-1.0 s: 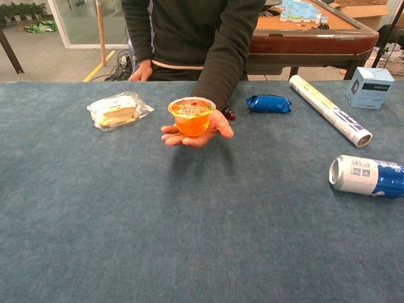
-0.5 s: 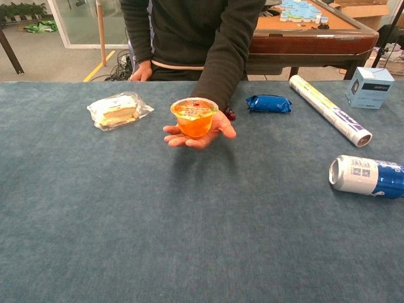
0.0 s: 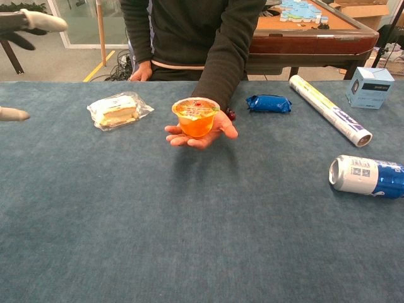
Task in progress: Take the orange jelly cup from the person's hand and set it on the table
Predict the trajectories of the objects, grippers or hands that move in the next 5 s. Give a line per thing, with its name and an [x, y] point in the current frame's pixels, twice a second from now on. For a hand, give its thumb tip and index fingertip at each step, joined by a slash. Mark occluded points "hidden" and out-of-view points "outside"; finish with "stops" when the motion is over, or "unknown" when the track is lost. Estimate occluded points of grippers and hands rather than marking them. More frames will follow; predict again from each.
orange jelly cup: [196, 117] [196, 117] [196, 116] [198, 116] [199, 116] [197, 117] [162, 96] [128, 116] [125, 139] [121, 144] [122, 144]
white robot hand: [29, 116]/[67, 27] [131, 104]/[174, 35] [167, 104]/[204, 51] [177, 124]/[214, 81] [185, 131]/[219, 99] [191, 131]/[217, 104] [159, 108]/[182, 80] [123, 129]/[149, 101] [116, 145]/[149, 105] [88, 121]/[117, 70] [19, 121]/[39, 61]

